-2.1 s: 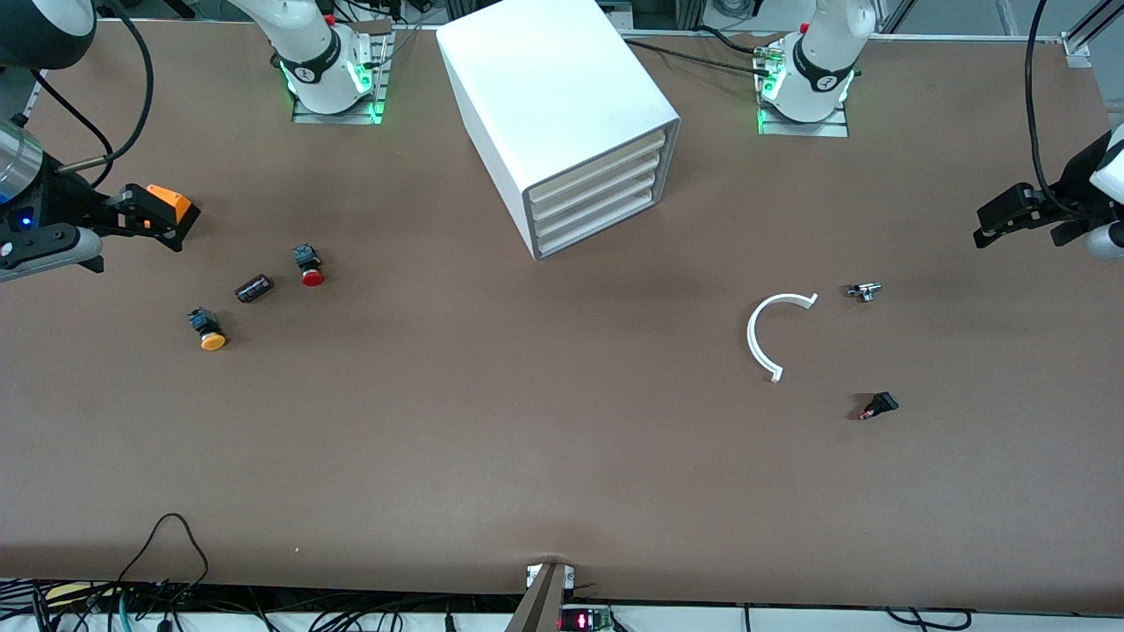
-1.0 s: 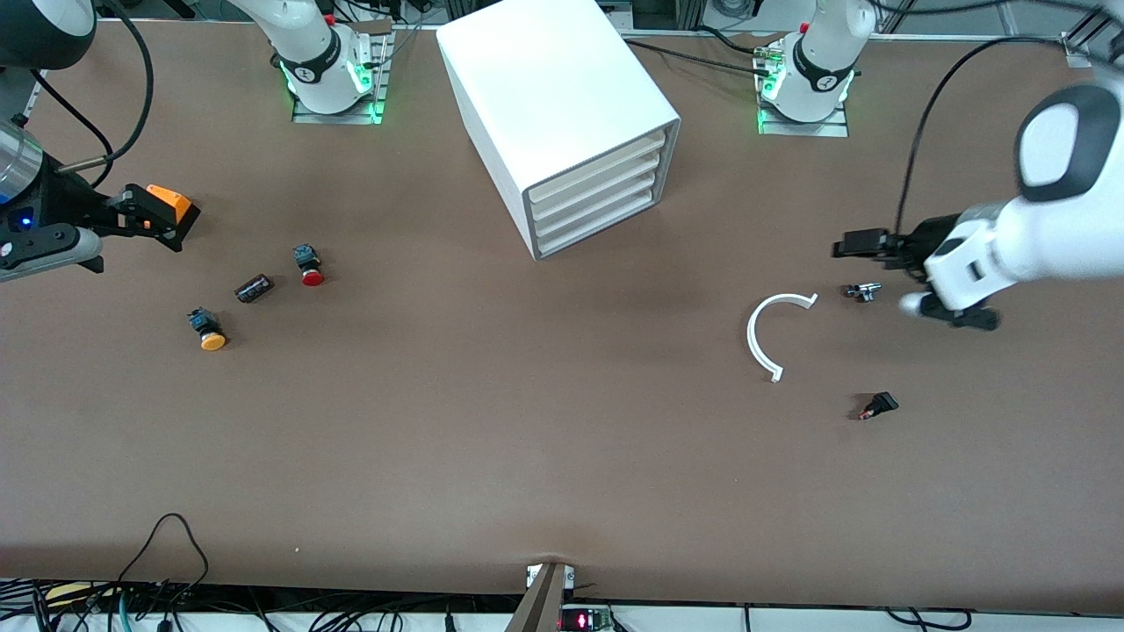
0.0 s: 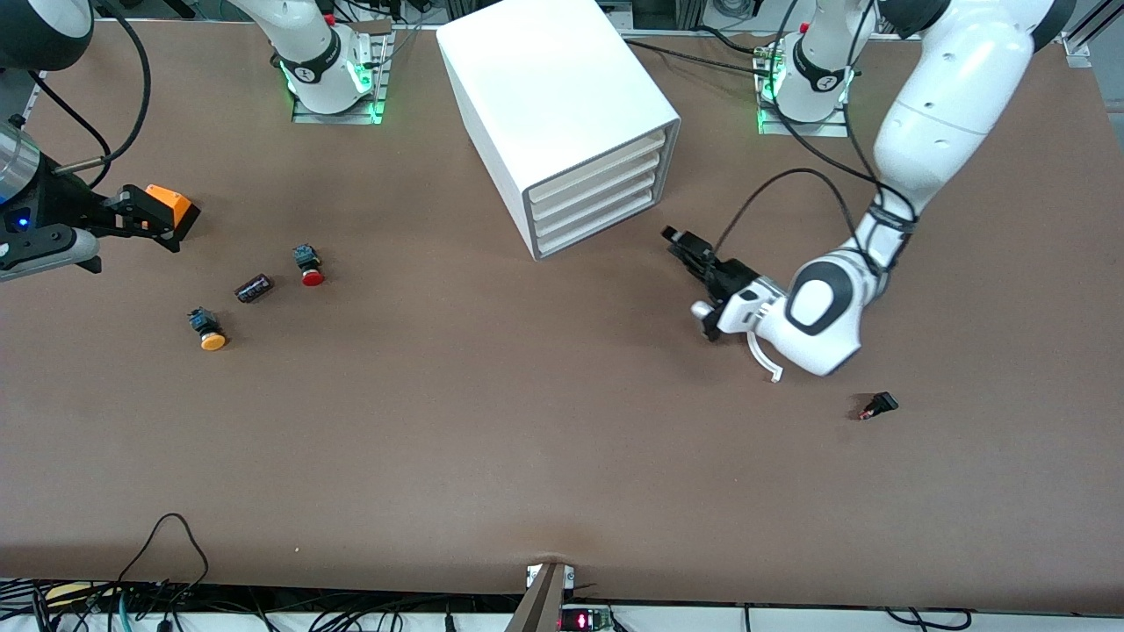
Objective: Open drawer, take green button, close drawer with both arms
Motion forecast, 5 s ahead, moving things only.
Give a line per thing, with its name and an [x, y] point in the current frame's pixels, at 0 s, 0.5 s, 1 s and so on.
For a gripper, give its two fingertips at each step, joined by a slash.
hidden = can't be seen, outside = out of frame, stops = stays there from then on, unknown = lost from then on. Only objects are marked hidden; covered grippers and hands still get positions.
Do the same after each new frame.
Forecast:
white drawer: [573, 172] [573, 172] [573, 172] [573, 172] [579, 183] [594, 207] [611, 232] stops
green push button: hidden hidden hidden hidden hidden [593, 230] [611, 254] stops
robot's left gripper: [665, 231]/[671, 246] [612, 203]/[616, 217] [597, 193]/[600, 205] [592, 194]/[592, 197] [602, 210]/[603, 213] [617, 239]/[617, 241] [640, 269]/[641, 273] [665, 267]/[675, 272] [779, 283]/[792, 292] [883, 290]/[916, 312] [933, 280]/[997, 304]
robot's right gripper: [102, 265]/[173, 247] [101, 265]/[173, 247] [102, 266]/[173, 247] [100, 266]/[172, 247] [100, 266]/[171, 248] [112, 284]/[182, 265] [177, 297]/[240, 275] [294, 280]/[353, 258] [469, 271]/[526, 256] [574, 262]/[624, 251] [587, 259]/[634, 250]

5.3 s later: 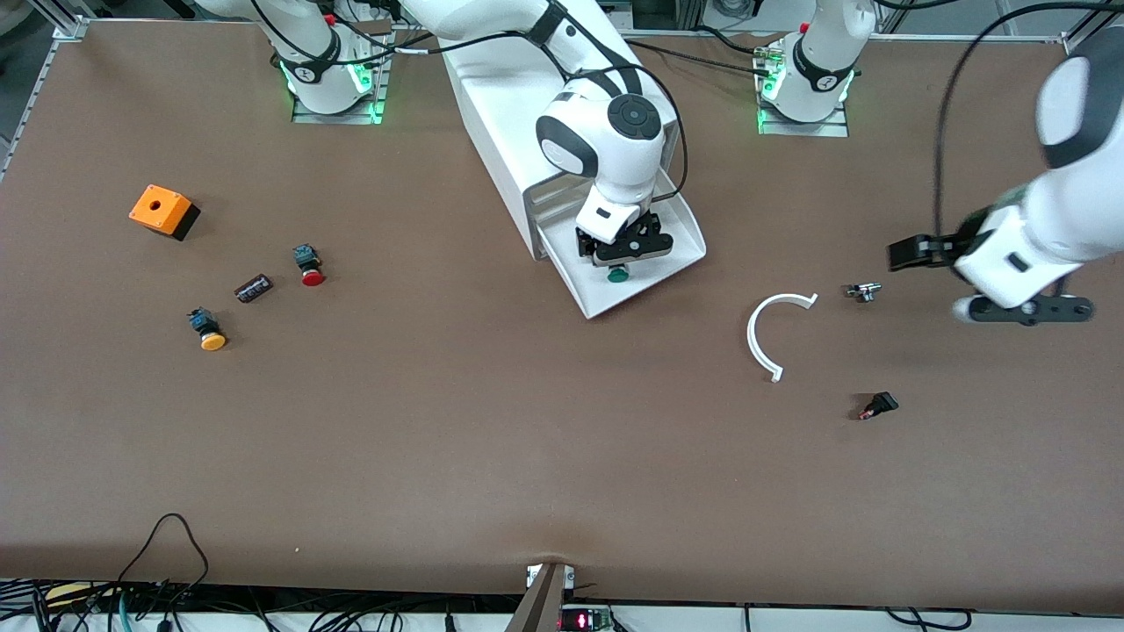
white drawer: [615, 237] [615, 237] [615, 237] [615, 237] [612, 232] [605, 223] [582, 187] [573, 173] stops
green push button: [615, 260] [571, 271] [526, 283] [443, 306] [342, 343] [291, 370] stops
robot's left gripper: [894, 264]/[960, 265] [776, 278]/[826, 262] [694, 261]/[744, 253] [676, 297]/[720, 286] [648, 308]/[684, 289] [629, 293]/[662, 268] [587, 257]/[620, 231] [569, 238]/[603, 212] [576, 247]/[611, 223] [665, 280]/[708, 263] [771, 281]/[821, 275]
robot's right gripper: [593, 261]/[633, 254] [601, 263]/[622, 260] [563, 272]/[587, 268] [430, 303]/[456, 292] [296, 359]/[318, 345] [275, 373]/[293, 359] [277, 367]/[295, 355] [266, 372]/[300, 349] [251, 358]/[297, 333] [201, 294]/[257, 266] [149, 244]/[214, 214]

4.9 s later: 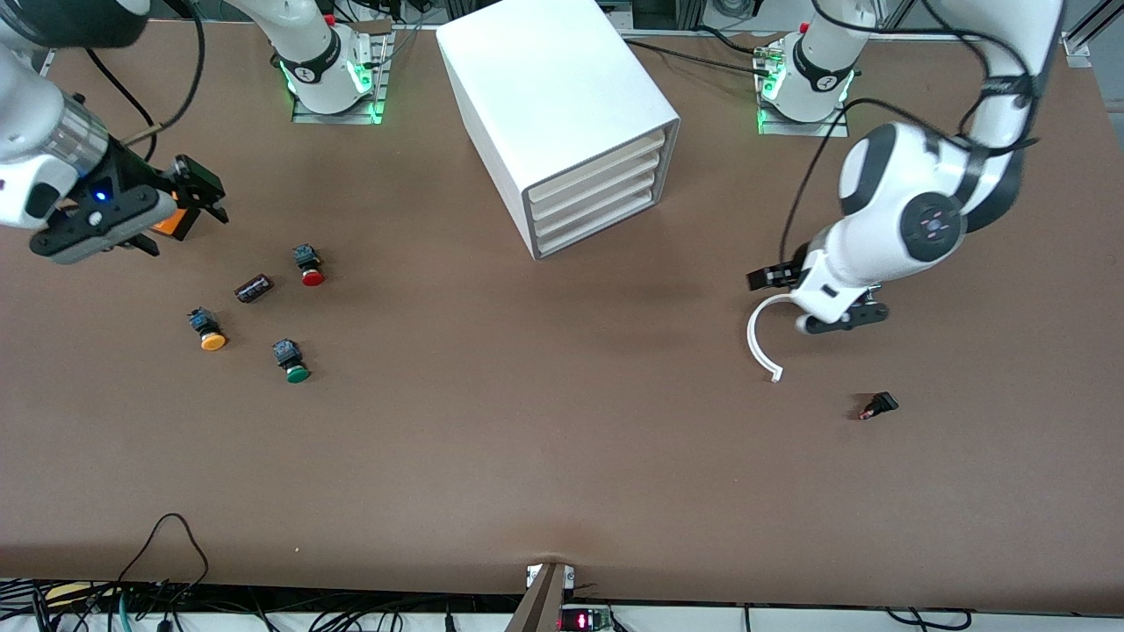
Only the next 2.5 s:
robot's left gripper: [754, 283]/[802, 275] [852, 274]/[908, 275] [898, 251]/[963, 251] [946, 222]/[1015, 219] [969, 217]/[1037, 211] [956, 245]/[1024, 242]
robot's right gripper: [158, 249]/[221, 220] [110, 239]/[180, 209] [89, 238]/[161, 210] [79, 229]/[152, 201] [82, 231]/[155, 204] [87, 234]/[159, 208]

